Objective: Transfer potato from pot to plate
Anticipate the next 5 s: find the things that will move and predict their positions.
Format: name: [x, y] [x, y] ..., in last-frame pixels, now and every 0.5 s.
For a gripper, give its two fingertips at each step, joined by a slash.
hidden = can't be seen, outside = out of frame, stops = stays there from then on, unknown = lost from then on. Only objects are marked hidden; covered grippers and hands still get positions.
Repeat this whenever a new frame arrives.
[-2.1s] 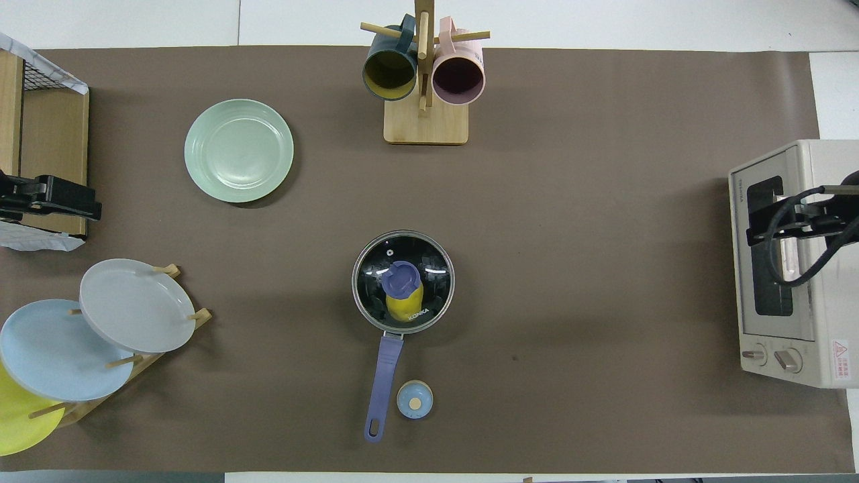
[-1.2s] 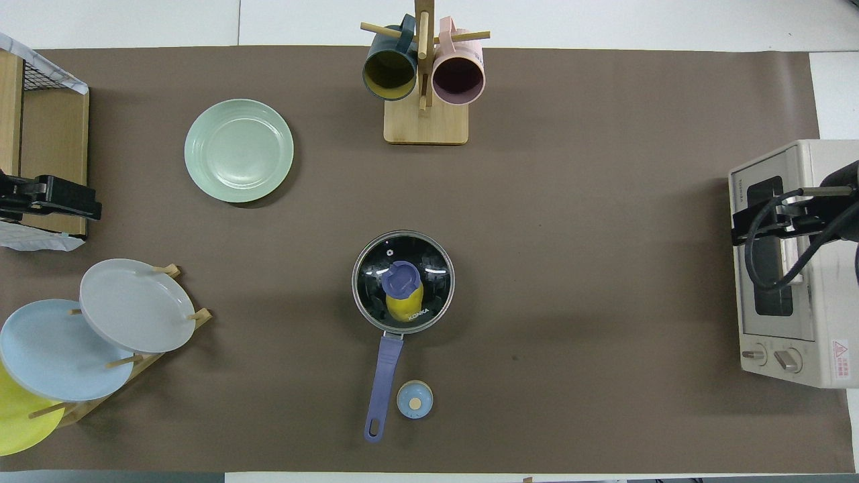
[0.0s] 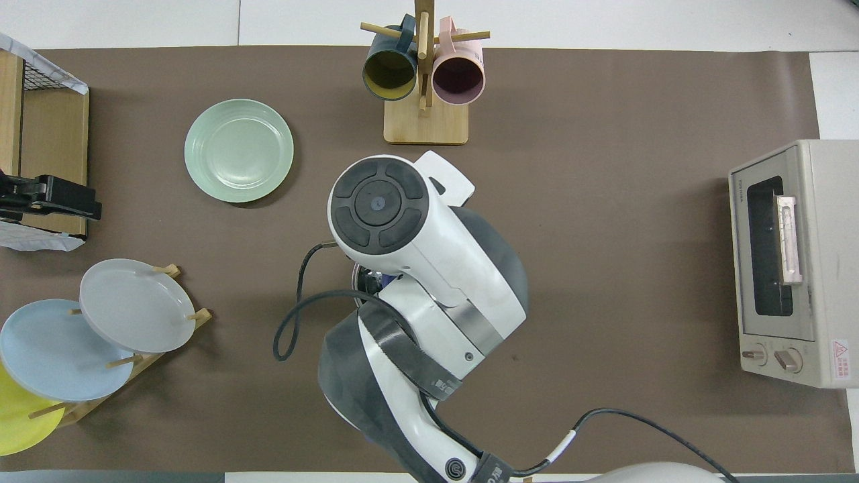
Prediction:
glass lid with blue knob: [403, 280] [403, 280] [403, 280] [402, 280] [400, 278] hidden [533, 217] [630, 210] [646, 218] stops
robot's left gripper: [92, 210]/[18, 211] [92, 210]/[18, 211] [92, 210]/[18, 211] [92, 210]/[18, 211] [92, 210]/[18, 211] [92, 210]/[18, 211] [96, 210]/[23, 211] [136, 212]/[63, 207] [206, 224]/[134, 224] [273, 276]/[204, 279] [357, 292]/[295, 298]
robot's right gripper: [439, 244]/[379, 249] [418, 254]/[365, 260] [420, 266]/[367, 274] [421, 273]/[374, 281] [418, 271]/[385, 277] [440, 251]/[406, 258] [572, 202]/[538, 214] [672, 186]/[641, 199] [667, 204]/[638, 218] [691, 197]/[644, 219] [778, 192]/[710, 203]

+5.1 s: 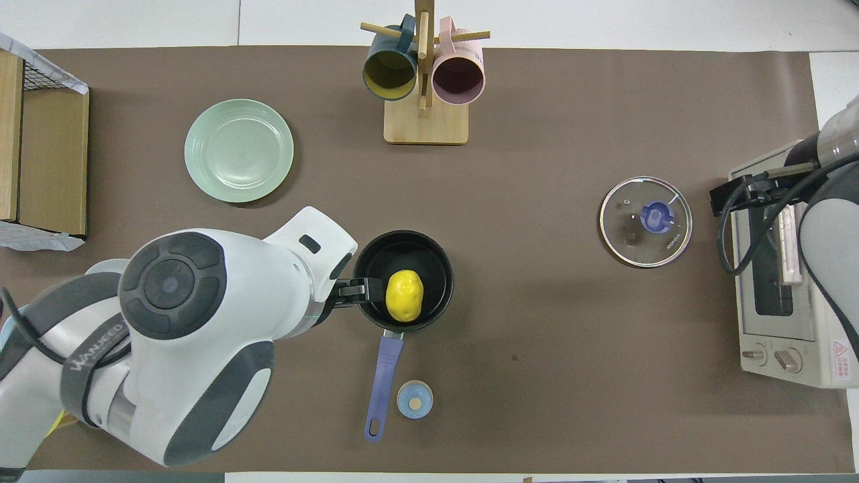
yellow potato: [404, 295] hidden hidden hidden hidden hidden hidden [384, 279] [308, 227] [265, 191] [232, 161]
robot's left gripper: [364, 291]/[303, 298] [418, 286]/[364, 292] [430, 290]/[380, 294] [434, 298]/[385, 301] [434, 297]/[390, 299] [428, 296]/[398, 298] [425, 294]/[394, 296] [400, 276]/[366, 281] [323, 227]/[287, 232] [263, 183]/[228, 187] [241, 160]/[207, 162]
robot's right gripper: [786, 195]/[716, 206] [807, 221]/[734, 229] [825, 224]/[751, 228] stops

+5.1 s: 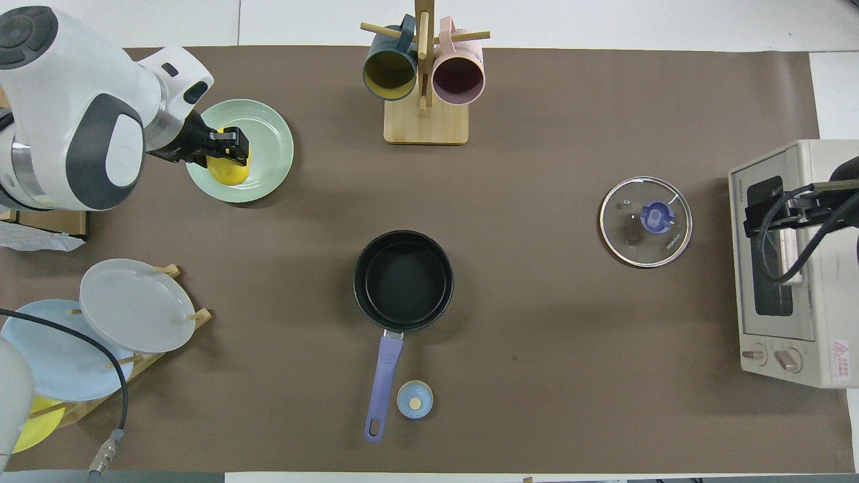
robot's left gripper: [241, 158]/[208, 160] [247, 152]/[217, 152] [250, 153]/[220, 151] [250, 155]/[207, 151] [234, 147]/[185, 145] [174, 147]/[115, 148] [93, 183]/[21, 187] [89, 222]/[15, 228] [85, 220]/[8, 227] [84, 221]/[7, 228] [96, 218]/[20, 224]

